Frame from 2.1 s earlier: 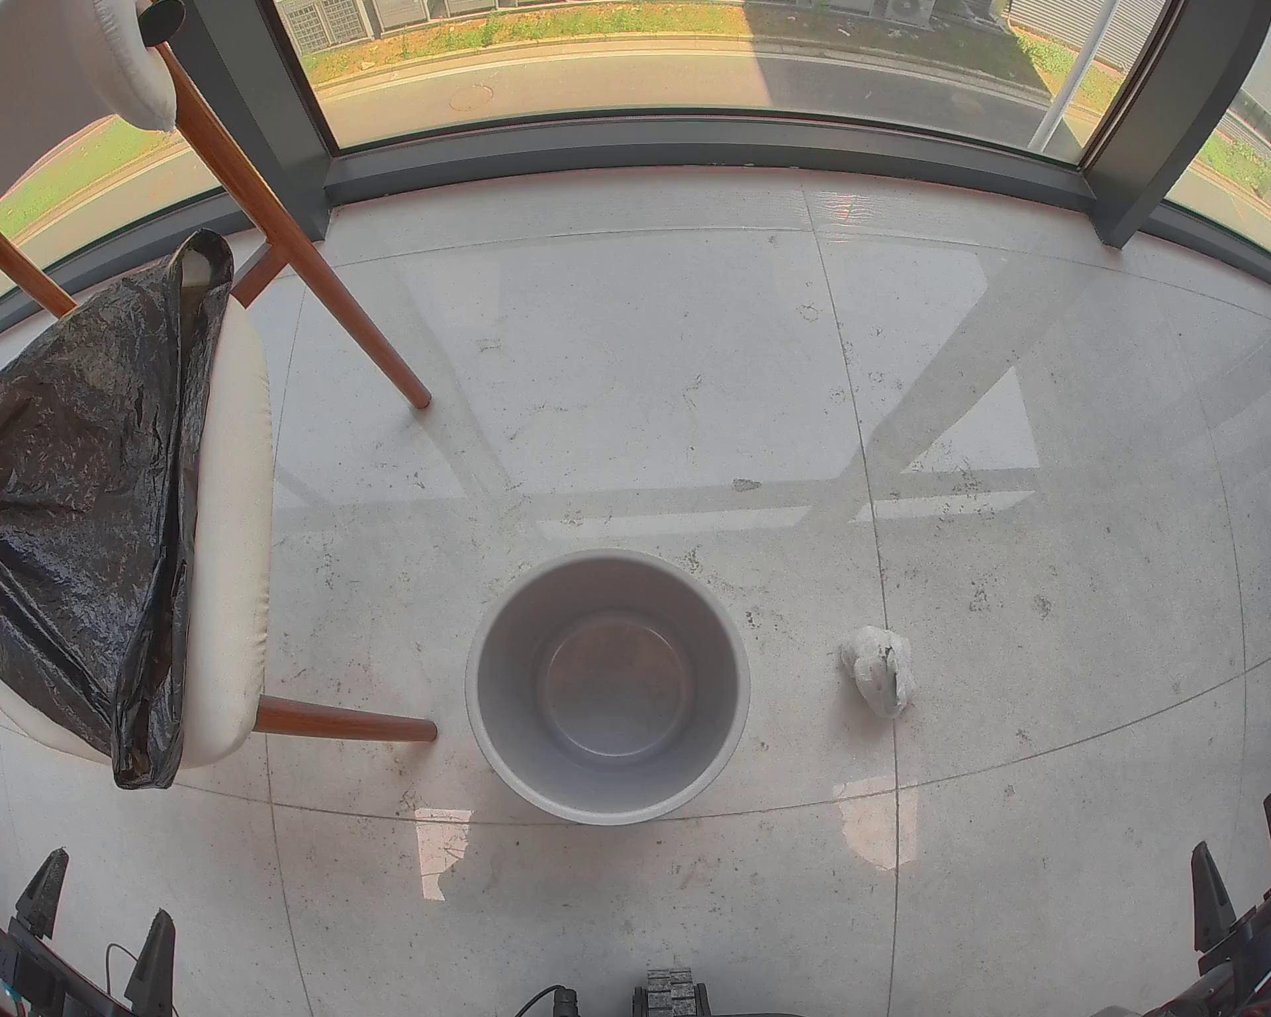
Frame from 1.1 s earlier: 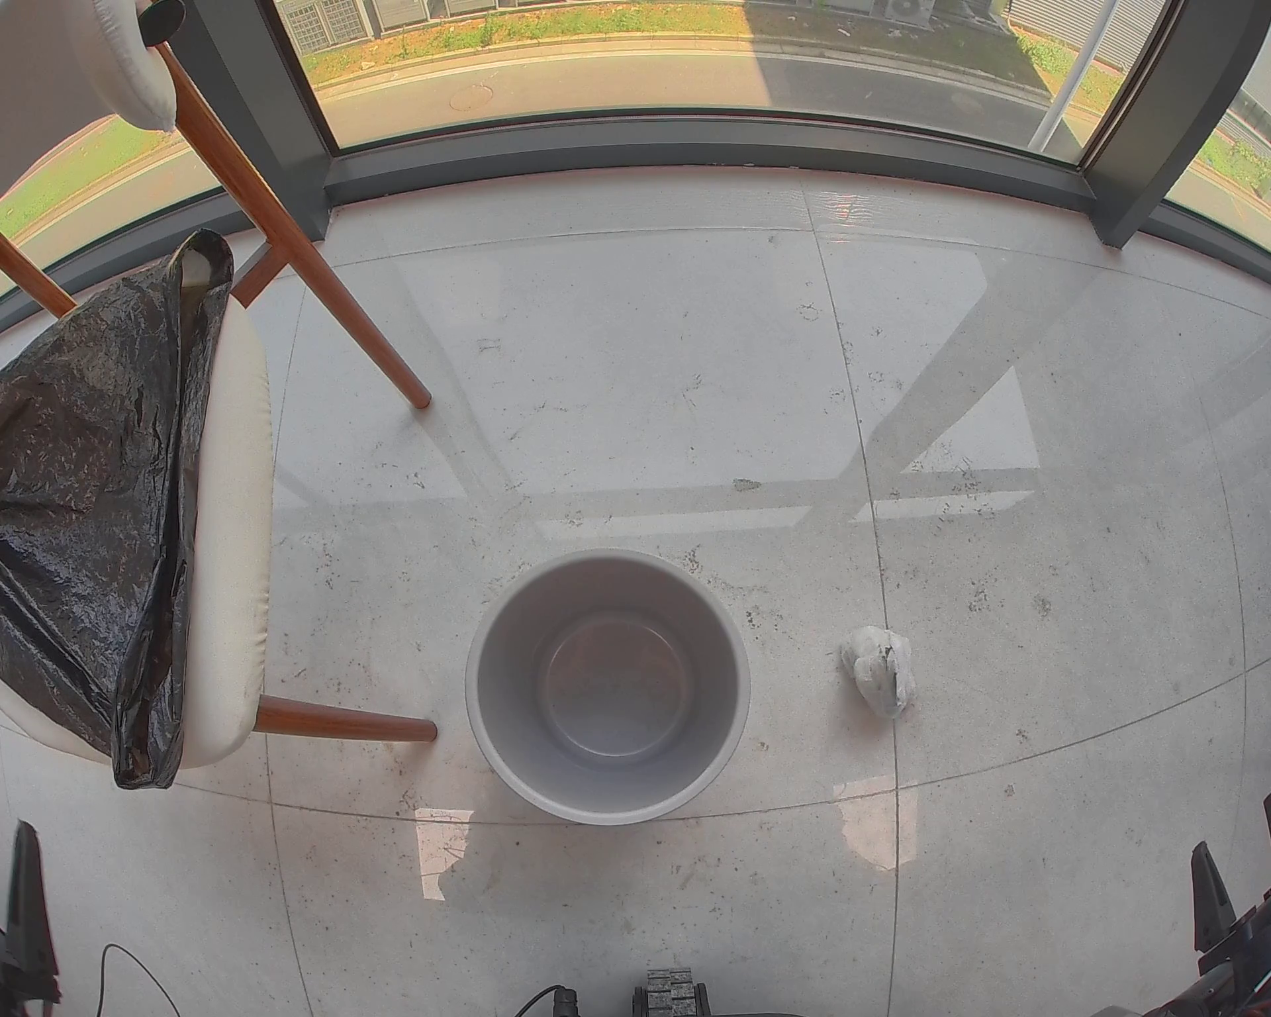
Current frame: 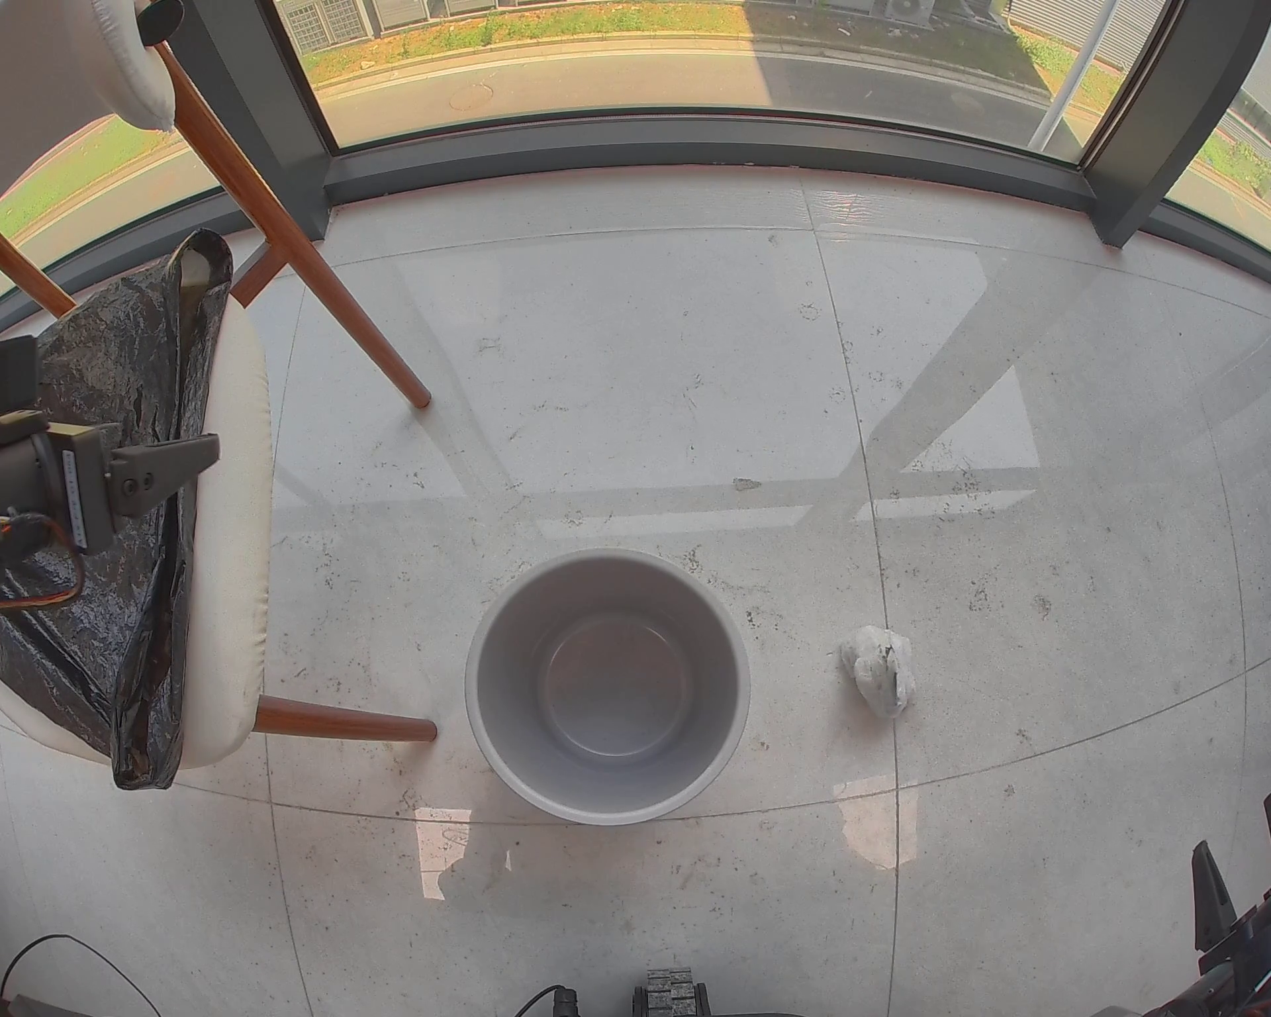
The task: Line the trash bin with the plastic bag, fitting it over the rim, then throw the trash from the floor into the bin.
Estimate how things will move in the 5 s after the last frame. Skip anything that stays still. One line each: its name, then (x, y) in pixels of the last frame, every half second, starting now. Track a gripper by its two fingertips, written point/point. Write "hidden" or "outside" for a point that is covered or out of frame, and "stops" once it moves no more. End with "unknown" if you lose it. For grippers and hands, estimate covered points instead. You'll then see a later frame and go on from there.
black plastic bag: (103, 505) (103, 505) (103, 505) (105, 515) (108, 538) (140, 568) (205, 596) (332, 610) (495, 631) (591, 670) (687, 709)
robot's left gripper: (115, 434)/(211, 445) (153, 417)/(252, 420) (155, 426)/(252, 430) (184, 459)/(196, 460) (187, 493)/(195, 493) (205, 437)/(211, 434) (294, 293)/(298, 278) (422, 222)/(427, 198) (808, 329)/(827, 309) (953, 480)/(974, 468) (921, 596)/(938, 592)

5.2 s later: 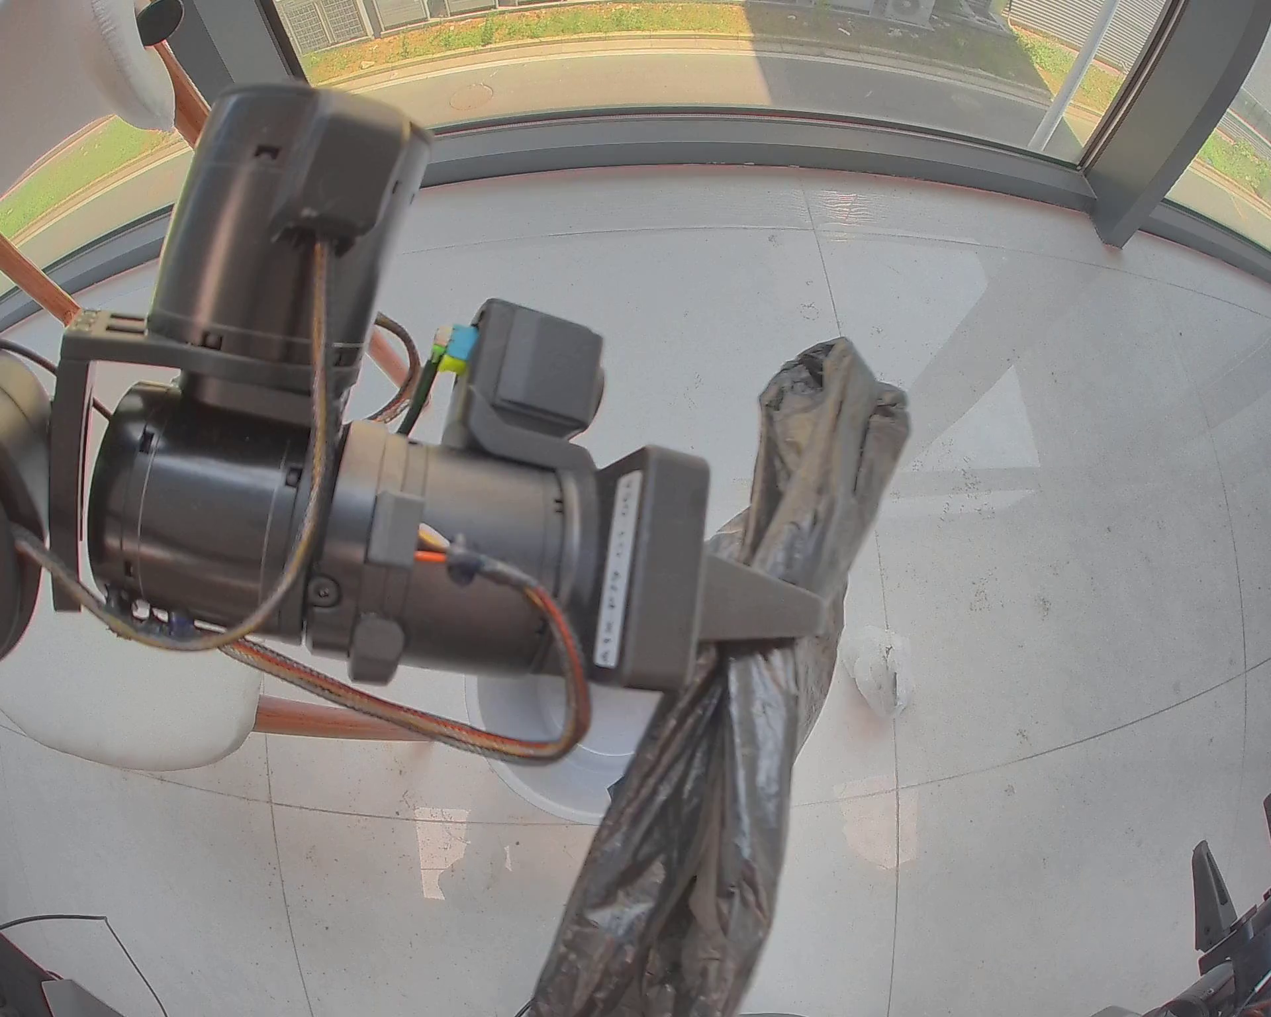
black plastic bag: (725, 725) (642, 649) (572, 582) (517, 557) (523, 587) (557, 639) (587, 683) (587, 693) (608, 687) (639, 693) (650, 695)
robot's left gripper: (801, 612)/(815, 611) (641, 430)/(652, 426) (569, 385)/(578, 384) (505, 405)/(514, 406) (504, 512)/(512, 516) (583, 605)/(593, 612) (597, 745)/(605, 756) (535, 797)/(541, 808) (559, 785)/(565, 796) (606, 803)/(612, 814) (611, 803)/(616, 814)
robot's right gripper: (1200, 848)/(1267, 804) (1201, 848)/(1267, 804) (1201, 847)/(1267, 804) (1201, 847)/(1267, 804) (1201, 847)/(1267, 804) (1201, 847)/(1267, 804) (1202, 846)/(1268, 804) (1223, 830)/outside (1208, 747)/(1216, 728) (1019, 618)/(1051, 646) (836, 621)/(917, 645)

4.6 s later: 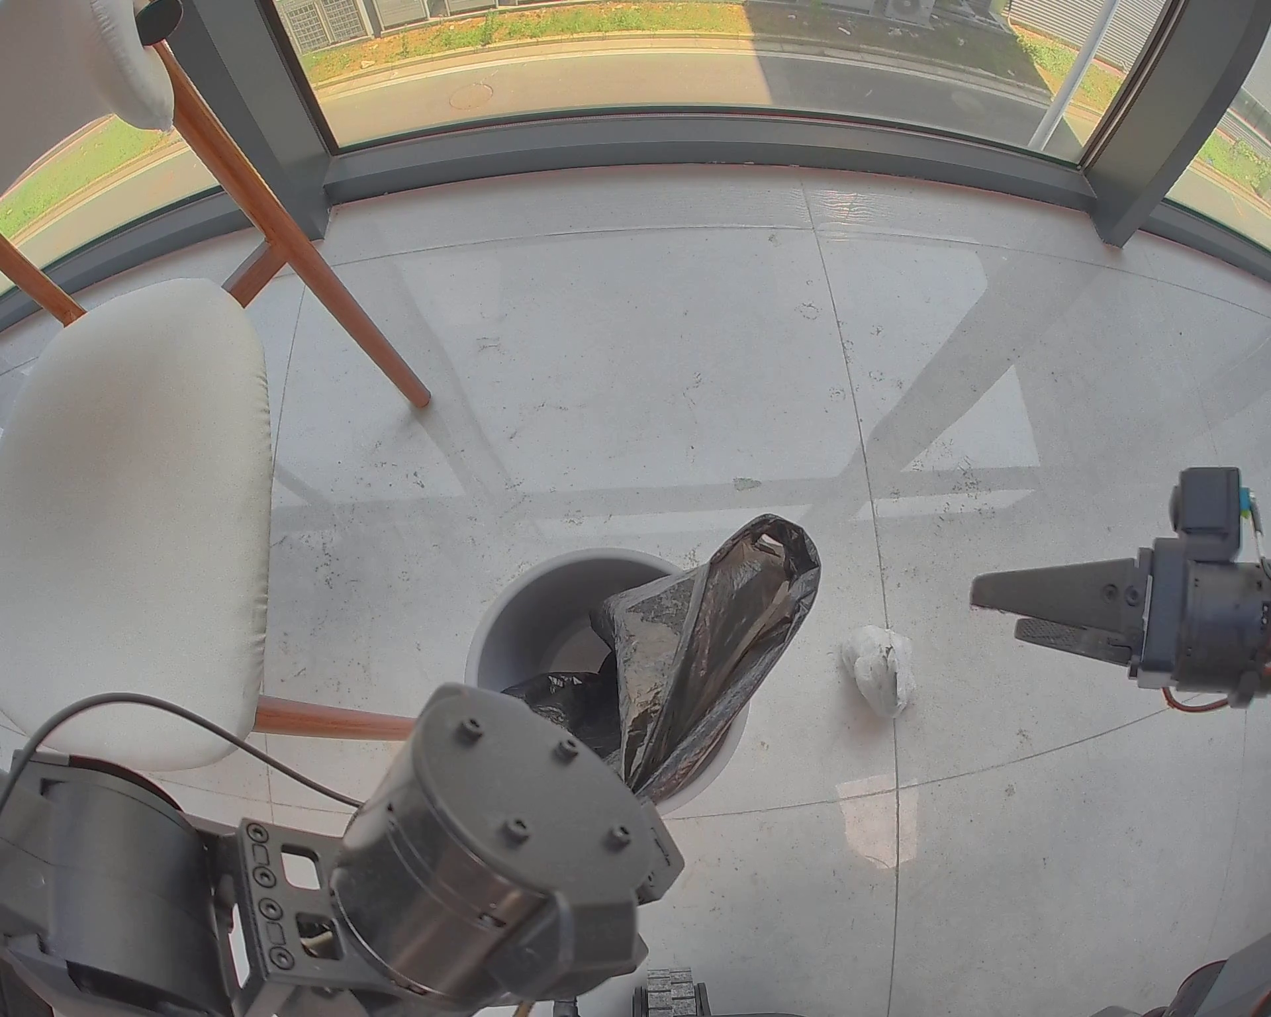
black plastic bag: (645, 695) (651, 695) (649, 695) (646, 694) (643, 689) (639, 685) (658, 682) (666, 684) stops
robot's left gripper: (606, 802)/(612, 813) (614, 803)/(619, 814) (622, 806)/(628, 816) (610, 786)/(616, 796) (606, 781)/(612, 791) (630, 753)/(656, 795) (544, 717)/(626, 832) (665, 702)/(758, 798) (683, 627)/(782, 708) (655, 601)/(752, 670) (611, 623)/(708, 699)
robot's right gripper: (980, 601)/(1023, 634) (812, 632)/(899, 654) (740, 629)/(840, 651) (722, 655)/(825, 672) (757, 635)/(761, 636) (761, 610)/(766, 609) (777, 607)/(781, 606) (779, 612)/(783, 612) (780, 607)/(784, 607) (783, 606)/(787, 606) (793, 601)/(797, 601)

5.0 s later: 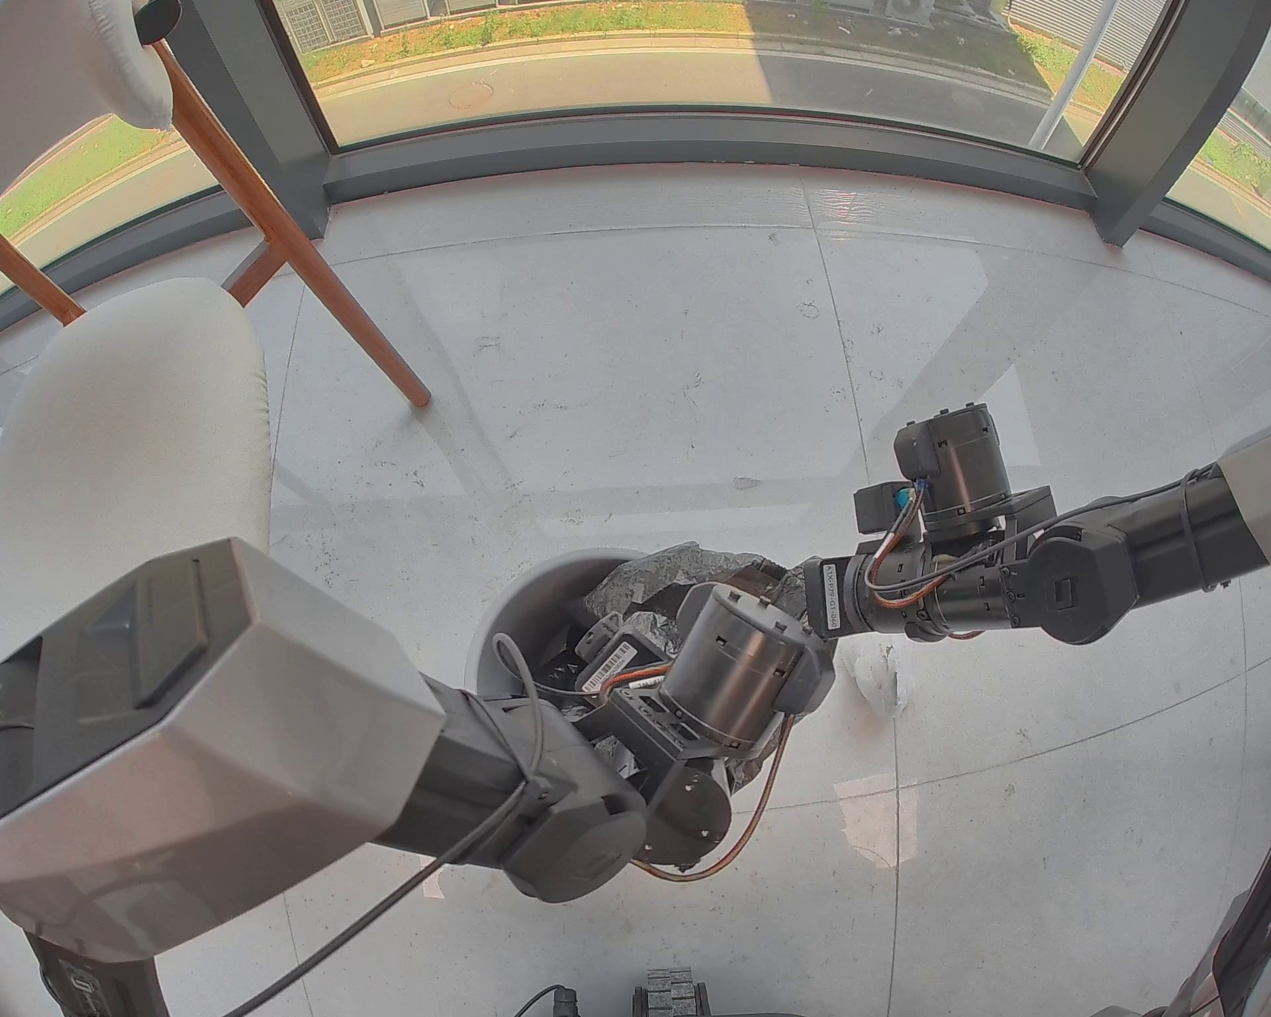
black plastic bag: (669, 683) (666, 682) (649, 677) (625, 659) (607, 644) (593, 632) (589, 632) (586, 631) (593, 631) (616, 638) (626, 638)
robot's left gripper: (611, 623)/(708, 699) (639, 638)/(672, 664) (614, 576)/(619, 581) (516, 489)/(520, 494) (480, 442)/(484, 446) (476, 428)/(481, 431) (469, 429)/(473, 433) (474, 431)/(479, 435) (473, 416)/(478, 420) (472, 439)/(479, 445) (426, 434)/(518, 515)
robot's right gripper: (793, 601)/(797, 601) (795, 597)/(799, 596) (789, 581)/(793, 581) (725, 575)/(729, 574) (695, 520)/(699, 519) (675, 547)/(762, 528) (709, 661)/(789, 627) (673, 652)/(718, 634) (723, 617)/(727, 616) (762, 601)/(765, 600) (761, 600)/(765, 599)

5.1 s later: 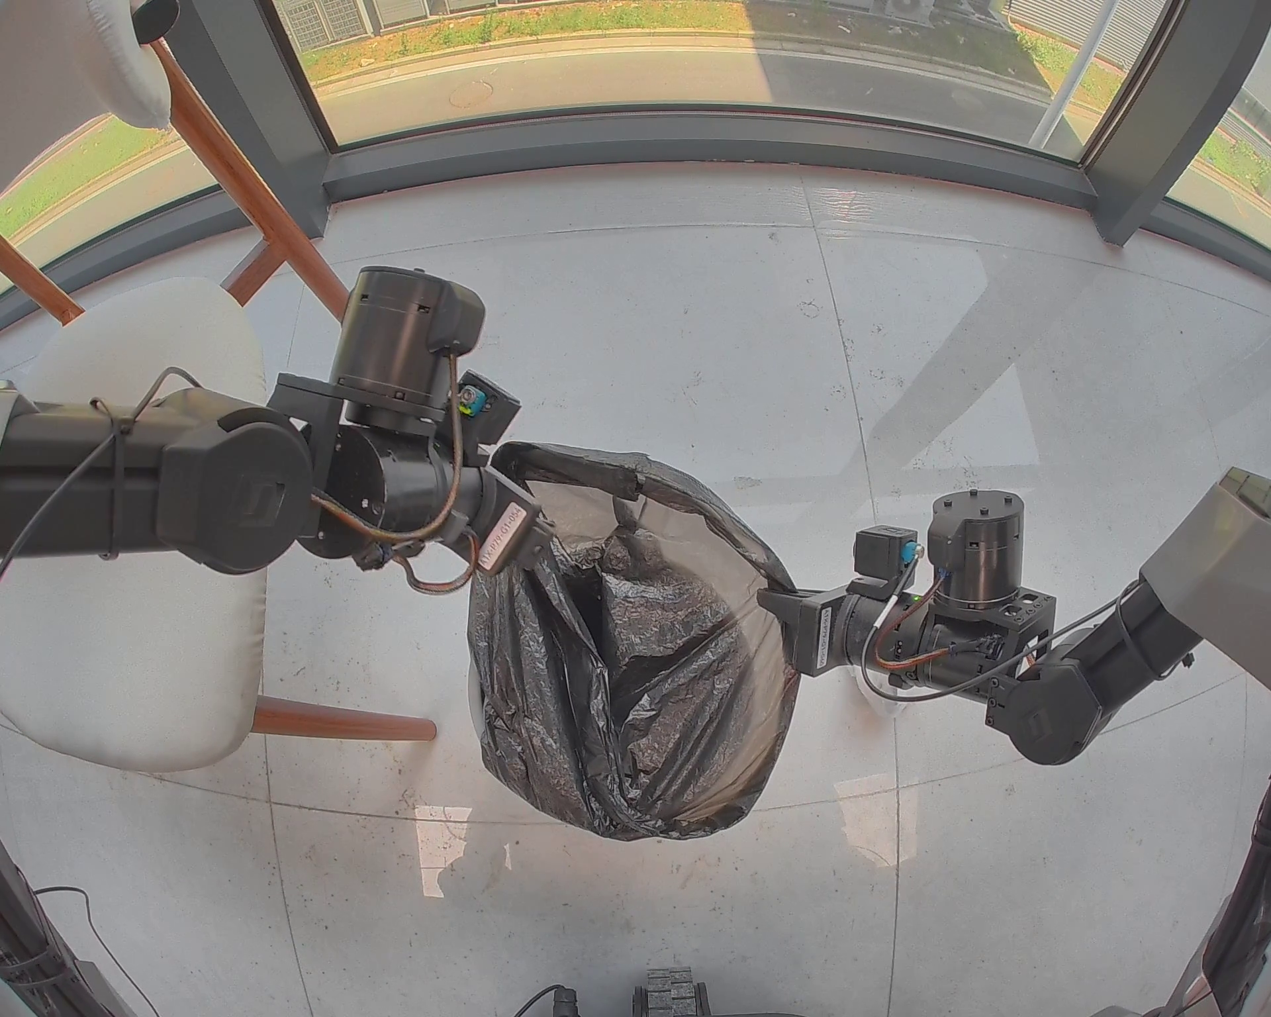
black plastic bag: (628, 638) (630, 640) (632, 640) (631, 640) (630, 640) (628, 638) (627, 634) (622, 627) (619, 632) (628, 653) (623, 666)
robot's left gripper: (439, 453)/(541, 528) (483, 551)/(593, 633) (529, 600)/(646, 667) (560, 638)/(678, 688) (537, 644)/(652, 690) (520, 635)/(630, 673) (555, 650)/(560, 651) (473, 621)/(478, 622) (424, 636)/(429, 638) (436, 699)/(441, 702) (434, 707)/(439, 709)
robot's right gripper: (761, 602)/(765, 601) (761, 601)/(765, 600) (764, 602)/(768, 601) (764, 602)/(768, 601) (762, 600)/(766, 599) (759, 603)/(763, 602) (756, 603)/(759, 602) (758, 605)/(762, 604) (767, 604)/(771, 603) (795, 623)/(798, 622) (767, 642)/(842, 613)

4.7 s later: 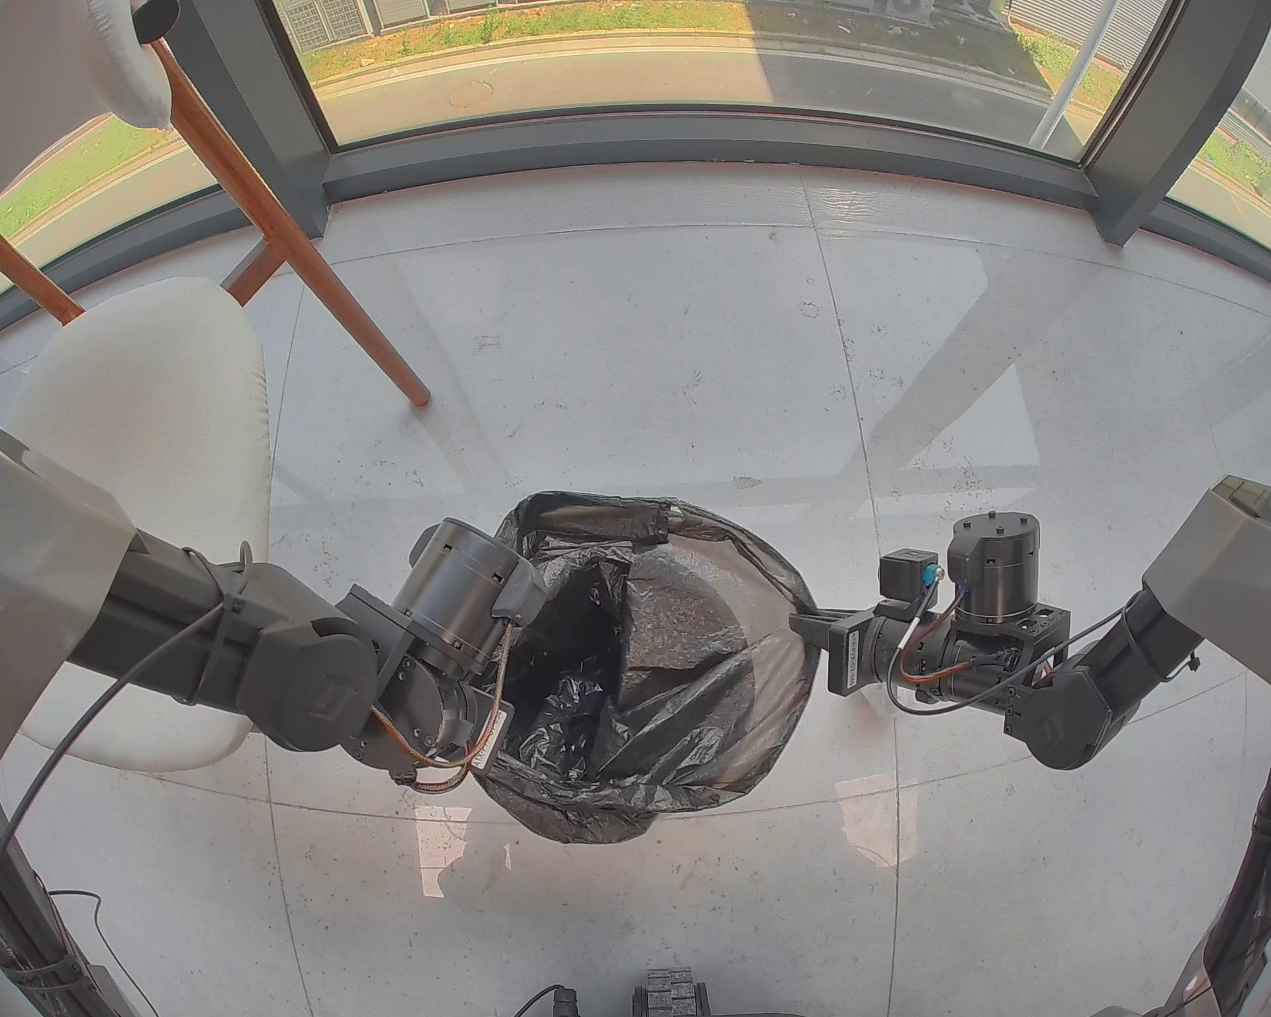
black plastic bag: (632, 661) (618, 669) (604, 676) (599, 677) (597, 677) (594, 677) (596, 679) (596, 681) (594, 701) (593, 692) (592, 689)
robot's left gripper: (436, 703)/(441, 705) (405, 709)/(453, 733) (342, 719)/(448, 775) (344, 700)/(452, 751) (373, 609)/(484, 640) (321, 621)/(425, 649) (379, 650)/(490, 692) (424, 735)/(531, 798) (359, 768)/(457, 835) (348, 696)/(452, 749) (297, 689)/(402, 736)
robot's right gripper: (794, 625)/(804, 621) (774, 643)/(850, 614) (785, 637)/(862, 610) (788, 639)/(864, 612) (789, 641)/(866, 614) (784, 644)/(861, 615) (783, 646)/(860, 617) (785, 647)/(861, 618) (786, 646)/(863, 618) (793, 656)/(869, 627) (800, 664)/(876, 635)

